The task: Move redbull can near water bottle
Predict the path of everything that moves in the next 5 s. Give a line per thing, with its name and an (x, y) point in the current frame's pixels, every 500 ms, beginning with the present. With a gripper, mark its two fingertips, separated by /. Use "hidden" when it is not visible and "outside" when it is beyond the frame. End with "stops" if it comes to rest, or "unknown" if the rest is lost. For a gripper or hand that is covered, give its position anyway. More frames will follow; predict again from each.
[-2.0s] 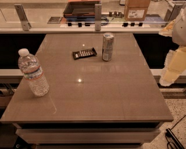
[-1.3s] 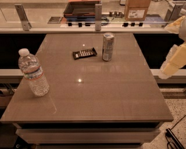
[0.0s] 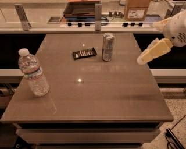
robot gripper: (140, 61)/(154, 25) (131, 59)/(147, 26) (122, 56)/(140, 27) (115, 54)/(135, 28) (108, 53)/(129, 28) (103, 51)/(125, 29) (102, 50)/(123, 30) (100, 49)/(121, 31) (100, 50)/(120, 34) (99, 48)/(114, 37) (101, 45)/(108, 39)

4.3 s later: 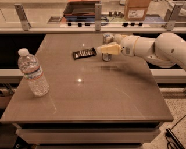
silver Red Bull can: (108, 47) (108, 47) (107, 47) (106, 47) (105, 47) (101, 46) (97, 46) (91, 48) (82, 56) (74, 62) (67, 67)
robot gripper: (99, 49)/(116, 36) (101, 46)/(110, 38) (101, 45)/(108, 39) (100, 45)/(107, 39) (99, 44)/(106, 38) (95, 44)/(102, 37) (90, 44)/(98, 36) (84, 47)/(92, 38) (74, 55)/(83, 46) (65, 62)/(75, 52) (58, 67)/(67, 56)

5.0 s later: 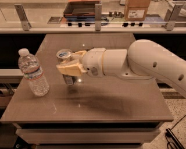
silver Red Bull can: (67, 67) (65, 70) (64, 73) stops
robot gripper: (58, 67)/(67, 56) (55, 71)/(65, 60) (55, 73)/(65, 63) (55, 74)/(65, 63) (56, 74)/(66, 64) (56, 75)/(65, 65) (55, 75)/(66, 64) (53, 79)/(68, 61) (51, 90)/(74, 55) (55, 83)/(80, 48) (60, 73)/(87, 38)

